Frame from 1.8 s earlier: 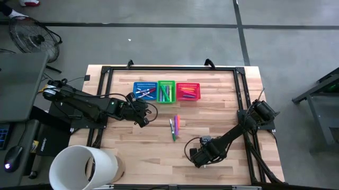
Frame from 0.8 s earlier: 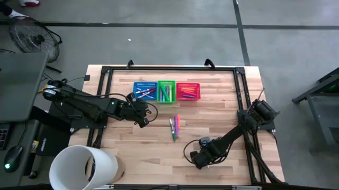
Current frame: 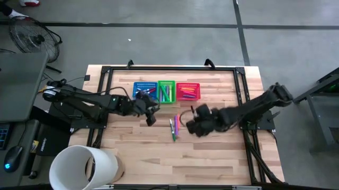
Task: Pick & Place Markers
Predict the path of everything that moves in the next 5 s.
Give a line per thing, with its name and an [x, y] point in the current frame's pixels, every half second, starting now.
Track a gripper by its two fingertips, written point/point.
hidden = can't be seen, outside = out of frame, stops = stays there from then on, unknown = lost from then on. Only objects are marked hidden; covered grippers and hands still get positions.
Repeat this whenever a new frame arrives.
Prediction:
black-capped white marker: [194, 115] [186, 97] [179, 91] [170, 91] [169, 90] [169, 88] [169, 88] [166, 85] hidden hidden hidden
robot's left gripper: [158, 104]/[159, 108] [169, 90]/[171, 94] [172, 88]/[173, 92] [172, 86]/[173, 90] [172, 86]/[173, 89] [172, 86]/[172, 88] [172, 87]/[172, 88] [170, 82]/[171, 83] [160, 81]/[161, 82] [149, 84]/[150, 85] [148, 86]/[148, 87]
robot's right gripper: [195, 119]/[195, 119] [187, 100]/[187, 99] [178, 92]/[179, 92] [171, 94]/[171, 93] [169, 92]/[170, 91] [169, 91]/[169, 90] [169, 91]/[169, 90] [172, 88]/[174, 82] [188, 85]/[191, 79] stops

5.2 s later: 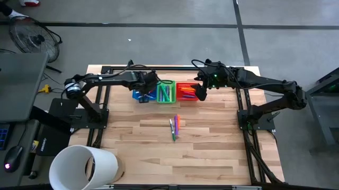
green-capped white marker: [173, 130] [173, 130] [173, 130] [173, 130] [173, 130] [173, 130] [173, 130] [173, 130] [173, 130] [172, 130] [166, 133]
purple highlighter: [176, 126] [176, 126] [176, 126] [176, 126] [176, 126] [176, 126] [176, 126] [177, 126] [185, 125] [197, 126] [197, 126]
orange marker: [179, 122] [179, 122] [179, 122] [179, 122] [179, 122] [179, 122] [179, 122] [179, 122] [190, 123] [202, 124] [202, 124]
robot's left gripper: [147, 87]/[147, 88] [146, 88]/[146, 90] [145, 86]/[146, 91] [147, 86]/[149, 90] [161, 96]/[161, 101] [172, 109]/[169, 114] [172, 120]/[168, 122] [174, 123]/[169, 125] [174, 124]/[169, 126] [171, 126]/[167, 127] [163, 129]/[162, 129]
robot's right gripper: [191, 86]/[194, 80] [191, 86]/[194, 80] [191, 86]/[194, 80] [192, 86]/[195, 80] [194, 88]/[198, 82] [197, 90]/[200, 84] [213, 83]/[217, 77] [215, 105]/[216, 99] [215, 114]/[216, 108] stops

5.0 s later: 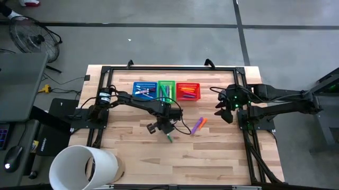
green-capped white marker: [166, 133] [168, 134] [170, 129] [172, 125] [175, 119] [173, 110] [173, 112] [173, 113] [173, 114] [174, 116] [175, 119]
robot's left gripper: [163, 129]/[162, 129] [162, 131]/[162, 131] [163, 127]/[162, 127] [166, 120]/[166, 120] [175, 115]/[171, 120] [170, 111]/[167, 116] [173, 111]/[170, 116] [172, 114]/[171, 118] [173, 117]/[173, 119] [174, 119]/[174, 120] [173, 124]/[172, 125]

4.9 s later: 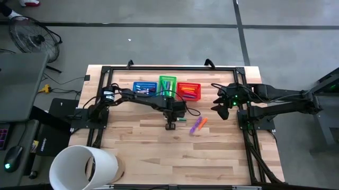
green-capped white marker: [175, 119] [176, 121] [170, 113] [163, 104] [157, 94] [151, 88] [146, 86] stops
robot's left gripper: [172, 123]/[172, 124] [173, 124]/[173, 124] [169, 114]/[169, 115] [160, 102]/[160, 102] [155, 95]/[155, 95] [148, 87]/[148, 88] [144, 86]/[144, 86] [144, 87]/[144, 88] [143, 85]/[143, 88] [143, 84]/[144, 88] [151, 82]/[152, 85]

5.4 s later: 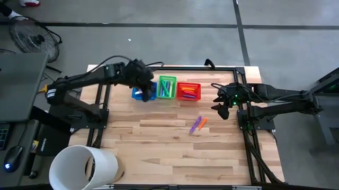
robot's left gripper: [154, 84]/[156, 88] [152, 95]/[153, 97] [139, 96]/[140, 99] [134, 100]/[134, 103] [134, 109]/[133, 112] stops
robot's right gripper: [211, 108]/[213, 102] [211, 108]/[213, 102] [209, 107]/[212, 103] [201, 113]/[206, 110] [202, 116]/[208, 116] [203, 122]/[210, 123] [203, 120]/[209, 122] [203, 121]/[209, 123] [203, 125]/[209, 126] [205, 127]/[211, 127] [206, 125]/[211, 125]

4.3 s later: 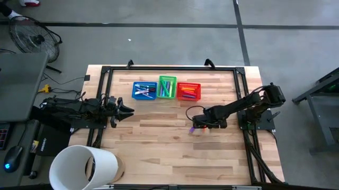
orange marker: [204, 125] hidden hidden hidden hidden hidden hidden hidden [187, 88] [187, 88] hidden
robot's right gripper: [204, 128]/[211, 128] [205, 126]/[212, 126] [208, 125]/[209, 125] [208, 125]/[208, 125] [207, 117]/[208, 117] [201, 96]/[202, 95] [195, 90]/[195, 89] [192, 91]/[192, 91] [191, 93]/[191, 90] [194, 91]/[197, 88] [191, 94]/[195, 92]

